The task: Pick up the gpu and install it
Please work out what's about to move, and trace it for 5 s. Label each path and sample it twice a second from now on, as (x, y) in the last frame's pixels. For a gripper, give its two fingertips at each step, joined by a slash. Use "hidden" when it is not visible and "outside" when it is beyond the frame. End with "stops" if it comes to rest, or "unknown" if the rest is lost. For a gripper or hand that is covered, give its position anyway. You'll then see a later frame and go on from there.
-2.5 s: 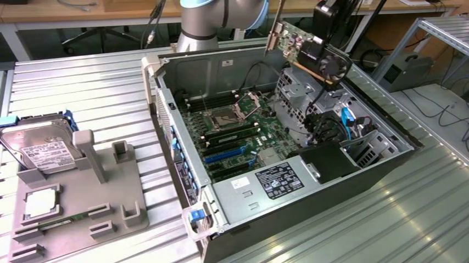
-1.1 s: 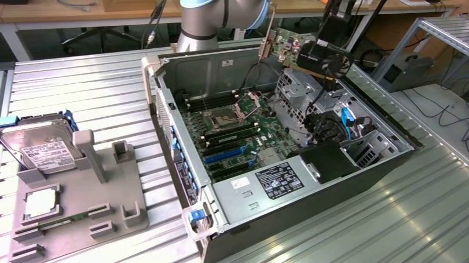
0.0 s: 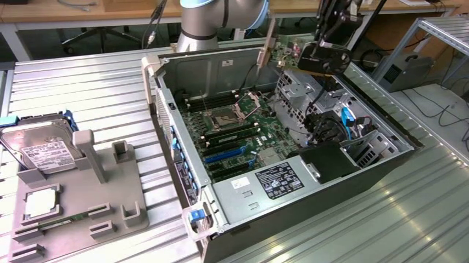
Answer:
green graphics card with black fan: (306, 54) (305, 55) (305, 56) (304, 57) (303, 57) (302, 58) (299, 60) (296, 64) (292, 69) (289, 72) (287, 75)
black two-finger gripper: (320, 50)/(322, 46) (320, 50)/(321, 47) (320, 51)/(320, 47) (320, 52)/(320, 48) (319, 52)/(319, 49) (318, 53)/(317, 49) (315, 55)/(314, 51) (312, 58)/(311, 55) (308, 63)/(307, 60) (306, 67)/(304, 63) (303, 70)/(302, 66)

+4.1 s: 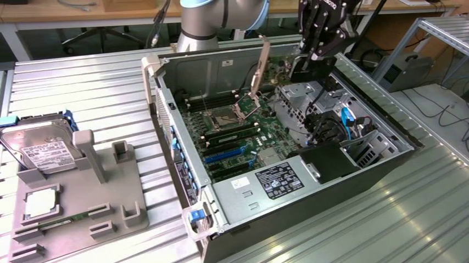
green graphics card with black fan: (292, 70) (289, 73) (286, 76) (284, 77) (282, 79) (279, 83) (276, 87) (274, 90) (270, 93) (267, 96) (264, 99)
black two-finger gripper: (308, 64)/(306, 61) (305, 67)/(304, 64) (303, 70)/(301, 67) (301, 72)/(299, 68) (298, 74)/(297, 70) (295, 78)/(294, 75) (293, 82)/(291, 79) (289, 86)/(288, 82) (286, 89)/(284, 86) (282, 92)/(281, 89) (278, 96)/(277, 92)

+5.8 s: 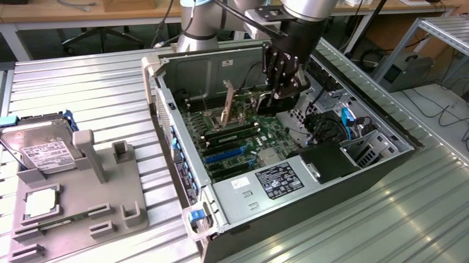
green graphics card with black fan: (258, 104) (254, 108) (250, 112) (246, 116) (245, 119) (244, 121) (242, 124) (240, 126) (238, 130) stops
black two-finger gripper: (272, 101)/(270, 97) (268, 105)/(266, 101) (263, 109)/(262, 105) (259, 112)/(257, 109) (257, 115)/(256, 112) (256, 118)/(255, 114) (255, 121)/(253, 117) (253, 123)/(251, 120) (250, 127)/(249, 123) stops

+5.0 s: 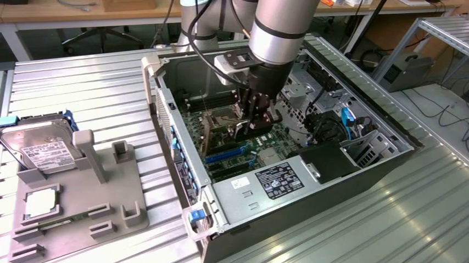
green graphics card with black fan: (235, 132) (235, 133) (233, 135) (232, 136) (231, 137) (229, 139) (228, 141) (226, 141) stops
black two-finger gripper: (248, 129)/(246, 126) (247, 131)/(245, 127) (245, 133)/(244, 129) (244, 134)/(242, 130) (242, 135)/(241, 132) (240, 137)/(239, 133) (239, 138)/(237, 135) (237, 139)/(236, 136) stops

